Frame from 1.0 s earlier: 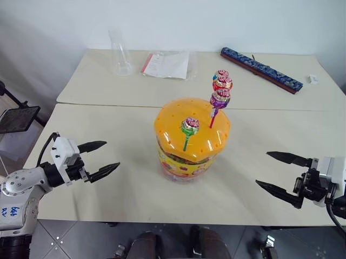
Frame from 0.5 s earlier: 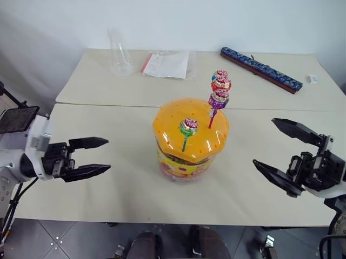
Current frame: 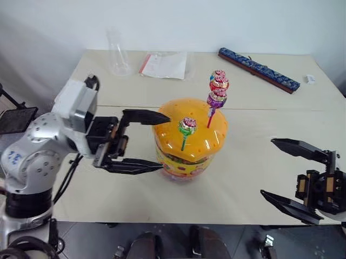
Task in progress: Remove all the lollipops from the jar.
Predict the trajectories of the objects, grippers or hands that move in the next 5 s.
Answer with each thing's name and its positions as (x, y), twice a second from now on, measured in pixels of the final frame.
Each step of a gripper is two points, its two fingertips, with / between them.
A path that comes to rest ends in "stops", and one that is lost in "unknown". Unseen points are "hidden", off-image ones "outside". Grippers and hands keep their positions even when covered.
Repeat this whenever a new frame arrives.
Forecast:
green lollipop: (188, 131) (174, 105) (157, 72) (118, 129) (100, 154) (130, 132) (143, 126) (150, 128) (153, 129) stops
purple lollipop: (216, 105) (216, 105) (216, 105) (216, 105) (216, 105) (216, 105) (218, 103) (220, 101) (270, 85) (292, 149) (289, 169)
red lollipop: (218, 92) (218, 92) (218, 92) (218, 92) (218, 92) (218, 92) (220, 92) (222, 93) (227, 94) (218, 93) (216, 93)
left gripper: (171, 120)/(164, 166) (172, 105)/(169, 136) (164, 83)/(165, 93) (122, 136)/(124, 138) (91, 154)/(100, 159) (101, 106)/(107, 126) (115, 103)/(115, 125) (115, 110)/(109, 133) (126, 118)/(121, 147) (133, 130)/(129, 161) (121, 111)/(119, 138)
right gripper: (271, 140)/(260, 190) (273, 141)/(260, 188) (270, 139)/(254, 184) (244, 152)/(239, 198) (250, 150)/(245, 184) (233, 110)/(228, 148) (215, 107)/(210, 135) (206, 111)/(203, 123) (246, 100)/(245, 103) (286, 156)/(285, 158) (267, 115)/(261, 133)

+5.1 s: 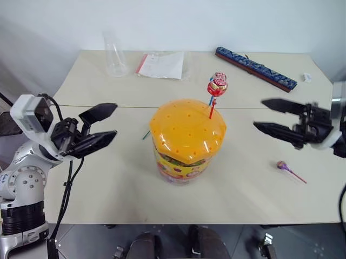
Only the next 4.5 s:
purple lollipop: (288, 169) (291, 172) (292, 172) (291, 172) (286, 170) (292, 180) (297, 185) (295, 182) (291, 181) (289, 181)
red lollipop: (217, 93) (222, 94) (246, 79) (283, 82) (285, 146) (291, 159) (297, 163) (294, 161) (292, 159) (291, 159)
blue lollipop: (216, 86) (221, 86) (222, 86) (222, 85) (215, 84) (219, 85) (251, 94) (297, 134) (296, 159) (295, 175)
left gripper: (117, 105)/(117, 132) (121, 104)/(116, 128) (126, 104)/(121, 129) (131, 109)/(127, 137) (138, 118)/(137, 148) (129, 100)/(129, 125) (134, 104)/(134, 130) (145, 122)/(145, 154) (130, 127)/(135, 151) (121, 129)/(130, 149)
right gripper: (261, 101)/(253, 123) (221, 96)/(217, 119) (223, 96)/(221, 107) (261, 93)/(258, 99) (281, 137)/(274, 149) (238, 103)/(233, 119) (244, 97)/(240, 107) (291, 135)/(290, 138) (274, 129)/(269, 146) (263, 126)/(257, 152)

